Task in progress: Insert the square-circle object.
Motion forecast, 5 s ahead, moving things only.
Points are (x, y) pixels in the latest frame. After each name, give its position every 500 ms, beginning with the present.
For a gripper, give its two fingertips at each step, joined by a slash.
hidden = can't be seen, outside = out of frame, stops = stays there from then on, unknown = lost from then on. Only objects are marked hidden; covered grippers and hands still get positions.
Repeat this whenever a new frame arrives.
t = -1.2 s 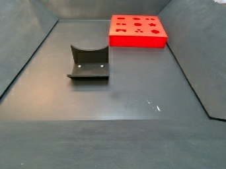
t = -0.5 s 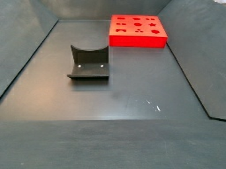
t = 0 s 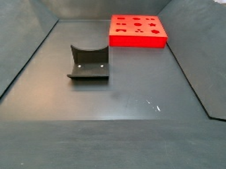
blue two-pronged peg: hidden hidden (136, 0) (143, 2) (150, 5) (151, 6) (152, 8) (152, 8) (152, 8) (153, 9) (151, 10)
robot gripper: outside outside outside outside outside outside (147, 6)/(158, 7) (147, 6)/(158, 7) (147, 7)/(158, 7) (147, 8)/(158, 8) (145, 12)/(156, 12)

